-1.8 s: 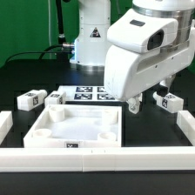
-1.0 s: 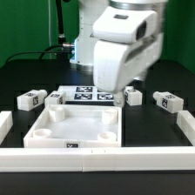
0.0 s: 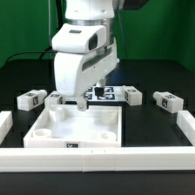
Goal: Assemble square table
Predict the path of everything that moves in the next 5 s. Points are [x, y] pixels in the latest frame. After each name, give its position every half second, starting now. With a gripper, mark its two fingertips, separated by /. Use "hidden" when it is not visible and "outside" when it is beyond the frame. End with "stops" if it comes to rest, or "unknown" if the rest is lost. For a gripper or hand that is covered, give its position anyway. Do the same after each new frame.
white square tabletop: [77, 128] [77, 128] [77, 128] [78, 127] [74, 127] [95, 127] [121, 128] [148, 128] stops
gripper: [84, 108]/[97, 97] [85, 112]/[93, 100] [84, 120]/[90, 107] [88, 117]/[90, 112] [89, 115]/[89, 114] [100, 115]/[100, 114] [118, 116]/[118, 115] [143, 118]/[143, 117] [143, 119]/[142, 116] [144, 108]/[141, 96] [164, 97]/[169, 89]

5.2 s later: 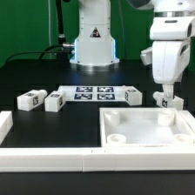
white table leg with tags: [169, 101] [169, 101] [169, 101] [169, 101] [169, 101] [169, 101] [169, 101] [169, 101] [169, 101] [170, 100] [171, 89]
gripper: [171, 98]/[176, 90] [168, 97]/[178, 90] [164, 96]/[179, 90] [165, 88]/[186, 85] [160, 90]/[182, 88] [164, 95]/[186, 92] [162, 98]/[186, 95] [160, 97]/[184, 93] [163, 104]/[186, 101] [168, 104]/[180, 102] [171, 93]/[181, 91]

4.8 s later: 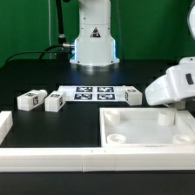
white table leg with tags: [171, 99] [171, 73] [173, 74] [177, 76] [181, 81] [180, 85] [177, 88] [172, 99] [179, 105] [187, 107] [188, 111]
gripper: [169, 102]/[180, 101] [169, 75]/[180, 73] [173, 83]/[184, 80] [174, 74]/[186, 72] [177, 77]/[191, 74] [170, 80]/[184, 78] [172, 82]/[186, 80] [163, 96]/[178, 94] [172, 95]/[188, 93] [182, 97]/outside [183, 100]/outside

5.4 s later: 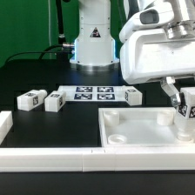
white table leg with tags: [188, 114] [187, 118] [186, 120] stops
gripper: [182, 104]/outside [180, 110]/outside [180, 112]/outside [173, 111]/outside [173, 91]/outside [177, 96]/outside [166, 93]/outside [165, 98]/outside [168, 104]/outside [178, 103]/[193, 100] [177, 103]/outside

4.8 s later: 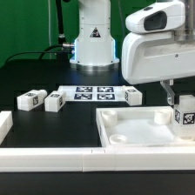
gripper: [178, 103]/[193, 100] [178, 102]/outside [179, 101]/outside [170, 102]/outside [168, 108]/outside [174, 111]/outside [177, 111]/[192, 108] [178, 111]/[192, 108] [177, 111]/outside [181, 109]/outside [174, 107]/outside

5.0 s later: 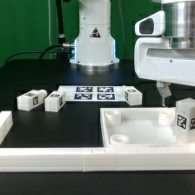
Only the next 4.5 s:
gripper: [174, 107]/outside [167, 108]/outside [171, 112]/outside [176, 113]/outside [180, 113]/outside [179, 112]/outside [182, 110]/outside [170, 109]/outside [167, 112]/outside [173, 114]/outside

